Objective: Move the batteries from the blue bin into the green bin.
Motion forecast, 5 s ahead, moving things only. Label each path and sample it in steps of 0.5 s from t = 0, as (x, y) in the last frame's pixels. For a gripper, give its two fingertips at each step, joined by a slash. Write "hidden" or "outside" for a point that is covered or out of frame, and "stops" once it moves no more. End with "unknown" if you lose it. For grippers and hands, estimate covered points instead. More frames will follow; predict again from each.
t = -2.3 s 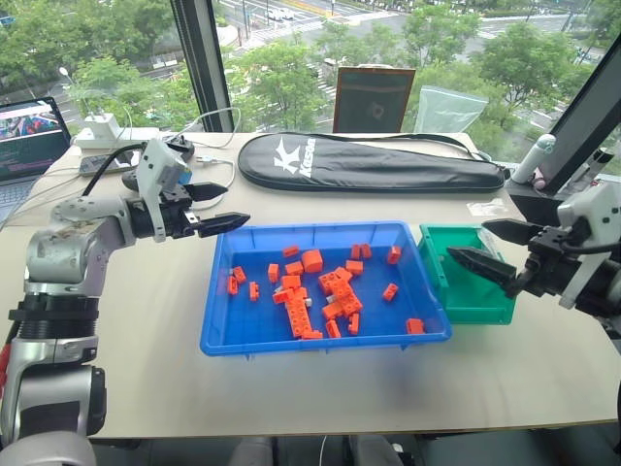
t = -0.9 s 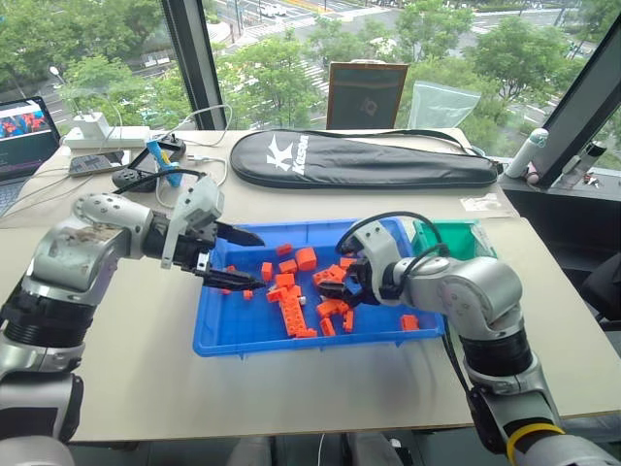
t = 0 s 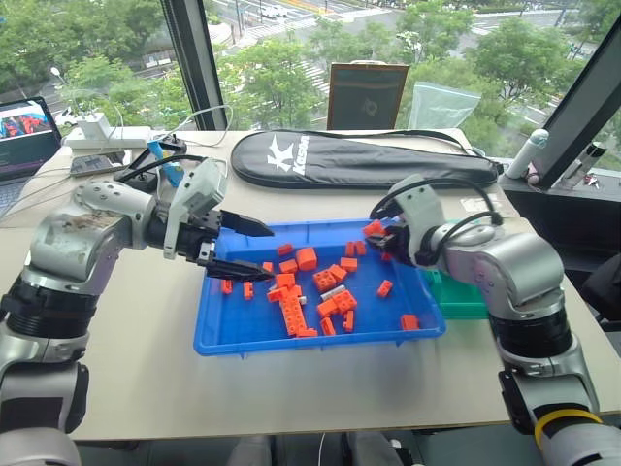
gray battery: (333, 292) (330, 292) (330, 292) (329, 292) (327, 289) (326, 288) (326, 288) (326, 288) (327, 287) (347, 257) (446, 226)
square orange brick: (374, 230) (366, 261) hidden hidden (364, 268) (364, 268) hidden hidden hidden (368, 268) (364, 267)
square orange brick: (344, 302) (342, 301) (342, 301) (340, 300) (347, 295) (366, 261) hidden (369, 252) stops
left gripper: (275, 234)/(275, 276) (278, 234)/(278, 276) (278, 235)/(278, 277) (278, 235)/(278, 277) (278, 235)/(278, 277) (278, 235)/(279, 276) (278, 235)/(279, 277) (274, 234)/(275, 276) (272, 233)/(273, 275) (279, 228)/(280, 269) (285, 220)/(288, 261)
right gripper: (379, 228)/(366, 239) (359, 237)/(336, 263) (345, 279)/(324, 303) (345, 291)/(330, 310) (356, 291)/(344, 305) (375, 253)/(361, 267) (335, 264)/(317, 282) (327, 276)/(310, 294) (328, 281)/(316, 292) (343, 258)/(332, 265) (440, 229)/(424, 238)

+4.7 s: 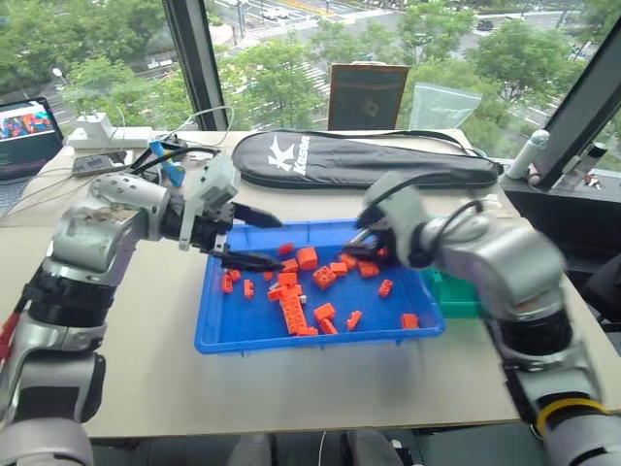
gray battery: (360, 237) (475, 222) hidden hidden hidden hidden hidden hidden hidden hidden hidden
long orange brick: (293, 315) (287, 315) (283, 315) (292, 315) (289, 315) (289, 314) (287, 315) (282, 315) (353, 247) (366, 277) hidden
left gripper: (283, 224)/(284, 266) (280, 218)/(284, 258) (252, 217)/(258, 253) (238, 220)/(247, 259) (238, 220)/(248, 259) (240, 228)/(250, 266) (241, 231)/(252, 269) (243, 230)/(253, 268) (250, 227)/(260, 263) (255, 224)/(266, 261) (256, 224)/(267, 261)
right gripper: (352, 242)/(342, 249) (455, 223)/(436, 234) (385, 212)/(355, 237) (295, 287)/(273, 312) (294, 287)/(271, 314) (297, 298)/(273, 328) (295, 306)/(273, 330) (292, 305)/(278, 321) (361, 237)/(345, 248) (367, 249)/(343, 264) (309, 288)/(285, 314)

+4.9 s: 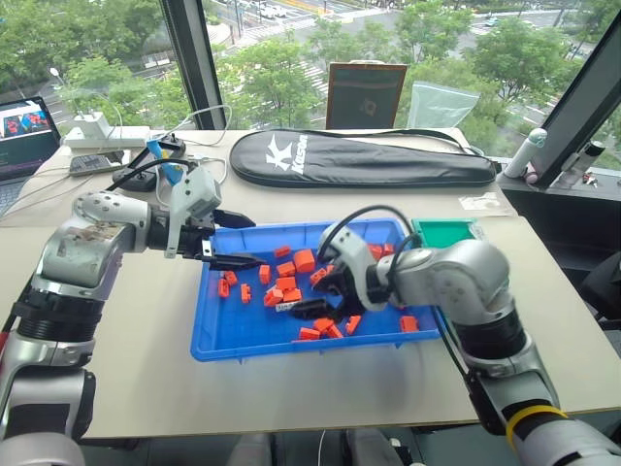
gray battery: (286, 307) (286, 307) (286, 305) (286, 290) (304, 258) hidden hidden hidden (462, 277) stops
gray battery: (275, 288) (275, 288) (275, 288) (275, 288) (277, 287) (276, 288) (274, 288) (278, 293) (278, 303) (280, 314) (282, 319)
small orange brick: (271, 298) (271, 298) (271, 298) (271, 298) (274, 297) (273, 298) (271, 298) (279, 301) (284, 309) (292, 321) (293, 324)
small orange brick: (292, 295) (289, 295) (288, 292) (289, 293) (293, 293) (291, 293) (289, 293) (297, 298) (303, 305) (308, 309) (308, 309)
left gripper: (256, 224)/(267, 261) (255, 224)/(266, 261) (255, 224)/(265, 261) (257, 222)/(267, 260) (256, 222)/(266, 259) (243, 224)/(254, 261) (231, 227)/(241, 262) (224, 227)/(236, 264) (228, 228)/(240, 265) (232, 228)/(243, 265) (236, 229)/(247, 265)
right gripper: (312, 285)/(289, 311) (298, 296)/(272, 323) (292, 296)/(269, 321) (291, 283)/(277, 297) (308, 253)/(298, 262) (312, 247)/(298, 263) (317, 240)/(299, 264) (295, 266)/(289, 293) (276, 288)/(291, 311) (273, 298)/(292, 325) (280, 302)/(289, 332)

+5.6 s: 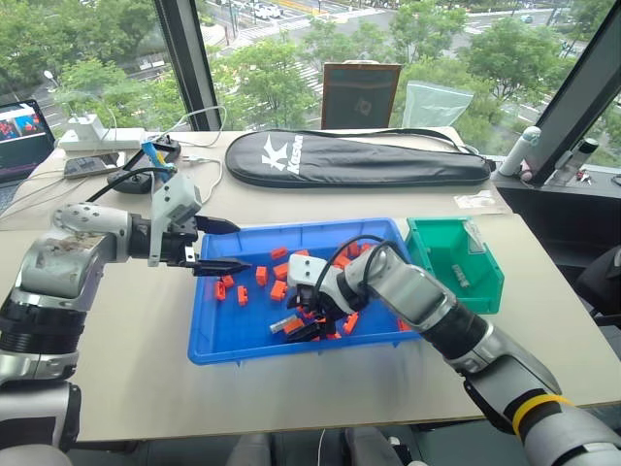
gray battery: (283, 324) (309, 310) (340, 292) (371, 274) (358, 272) (354, 273) (354, 272) (354, 270) (372, 229) (455, 235) (448, 270)
square orange brick: hidden hidden hidden (361, 264) (362, 264) (361, 264) hidden hidden (374, 265) stops
small orange brick: (294, 327) (321, 314) (353, 297) (385, 280) (370, 283) (365, 292) stops
small orange brick: (309, 310) (311, 308) (314, 305) (317, 303) stops
left gripper: (241, 229)/(252, 265) (245, 227)/(257, 263) (251, 225)/(263, 260) (257, 222)/(268, 257) (258, 224)/(268, 259) (258, 225)/(268, 260) (258, 225)/(269, 260) (255, 227)/(267, 262) (264, 223)/(274, 258) (275, 219)/(283, 253) (263, 199)/(279, 231)
right gripper: (288, 306)/(285, 340) (315, 297)/(312, 325) (349, 284)/(342, 306) (383, 271)/(373, 287) (370, 267)/(355, 286) (363, 263)/(347, 286) (350, 262)/(343, 277) (349, 265)/(343, 274) (368, 225)/(359, 234) (463, 214)/(446, 223) (486, 214)/(452, 230)

